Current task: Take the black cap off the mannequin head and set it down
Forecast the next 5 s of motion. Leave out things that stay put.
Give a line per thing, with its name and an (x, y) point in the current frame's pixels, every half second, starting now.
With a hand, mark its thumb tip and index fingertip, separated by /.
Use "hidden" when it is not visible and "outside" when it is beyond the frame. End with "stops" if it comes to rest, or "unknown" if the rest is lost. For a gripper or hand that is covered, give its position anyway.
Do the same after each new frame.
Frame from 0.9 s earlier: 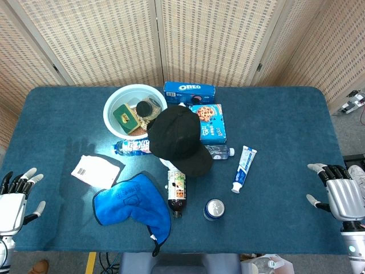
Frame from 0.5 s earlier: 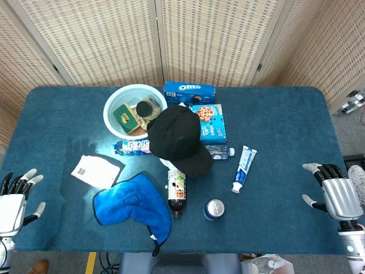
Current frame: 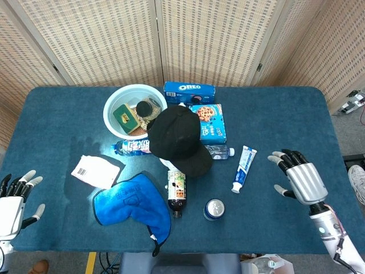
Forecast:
black baseball cap: (179, 140) (179, 140) (179, 140) (179, 140) (179, 140) (179, 140) (179, 140) (180, 139) (180, 137) (175, 129) (169, 112)
left robot hand: (43, 205)/(42, 178) (38, 208)/(36, 181) (38, 208)/(36, 181) (38, 208)/(36, 180) (38, 208)/(37, 180) (38, 208)/(37, 180) (38, 208)/(37, 180) (39, 209)/(38, 181) (40, 208)/(39, 180) (39, 209)/(38, 181) (37, 210)/(36, 182)
right robot hand: (275, 186)/(268, 158) (244, 175)/(238, 156) (228, 171)/(225, 155) (216, 169)/(214, 155) (211, 166)/(209, 153) (210, 166)/(207, 153) (208, 165)/(205, 152) (207, 162)/(203, 150) (207, 155)/(203, 144) (203, 143)/(199, 131) (196, 127)/(191, 115)

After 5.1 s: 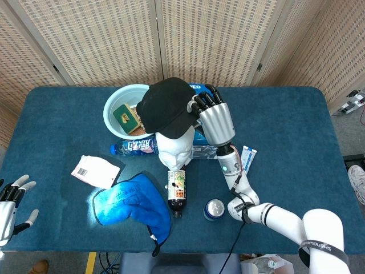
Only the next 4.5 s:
black baseball cap: (168, 108) (195, 88) (245, 99) (230, 111) (225, 128) (233, 139) (235, 148) (239, 153) stops
left robot hand: (37, 210)/(35, 183) (36, 211)/(35, 183) (43, 209)/(43, 182) (41, 210)/(41, 182) (40, 212)/(40, 184) (43, 212)/(43, 184) (40, 212)/(40, 184) (39, 211)/(39, 183) (35, 210)/(33, 182) (33, 208)/(31, 181)
right robot hand: (194, 123)/(189, 111) (223, 109)/(220, 94) (261, 119)/(262, 107) (243, 131)/(244, 119) (237, 154)/(236, 143) (240, 169)/(236, 144) (243, 180)/(236, 146) (252, 182)/(243, 149) (271, 181)/(265, 149) (288, 184)/(283, 158)

